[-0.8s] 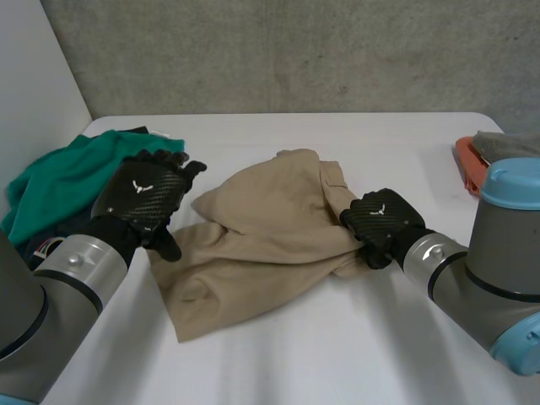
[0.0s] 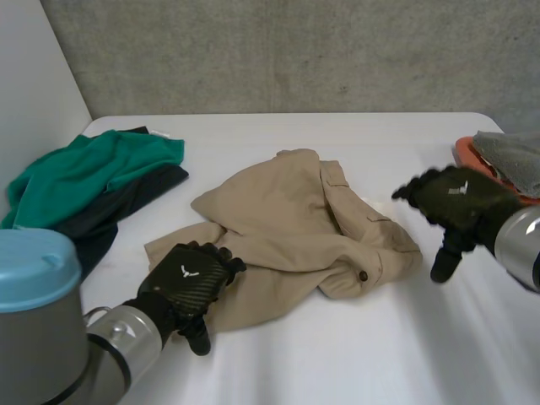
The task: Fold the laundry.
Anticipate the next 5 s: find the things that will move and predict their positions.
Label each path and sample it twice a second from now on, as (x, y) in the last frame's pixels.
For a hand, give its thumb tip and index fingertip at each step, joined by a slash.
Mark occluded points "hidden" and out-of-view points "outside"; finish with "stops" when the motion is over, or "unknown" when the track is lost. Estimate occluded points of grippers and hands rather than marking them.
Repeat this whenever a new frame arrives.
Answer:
khaki shorts: (281, 242) (289, 230) (300, 239) (297, 247) (292, 246) (294, 226) (285, 125) (266, 118) (266, 198) (268, 216) (269, 215)
left robot hand: (202, 349)/(243, 267) (185, 283)/(211, 224) (181, 230)/(197, 179) (178, 282)/(203, 221) (186, 285)/(210, 231) (192, 272)/(212, 230) (110, 84)/(125, 59) outside (148, 100)/(146, 22) (172, 159)/(177, 88) (201, 233)/(217, 171)
right robot hand: (438, 277)/(395, 196) (424, 226)/(398, 177) (388, 173)/(368, 137) (414, 243)/(381, 182) (385, 248)/(359, 205) (374, 189)/(352, 147) (430, 70)/(414, 33) outside (359, 137)/(347, 68) (370, 167)/(354, 111) (383, 205)/(363, 165)

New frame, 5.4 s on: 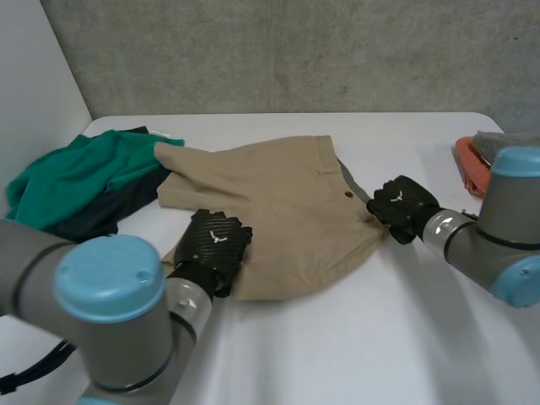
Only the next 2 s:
khaki shorts: (270, 214) (298, 282) (284, 174) (265, 62) (282, 207)
left robot hand: (224, 292)/(248, 237) (185, 347)/(216, 302) (195, 188)/(208, 152) (181, 122)/(192, 76) (179, 259)/(202, 216)
right robot hand: (394, 235)/(370, 208) (438, 307)/(400, 277) (382, 179)/(366, 148) (381, 104)/(369, 61) (406, 233)/(381, 202)

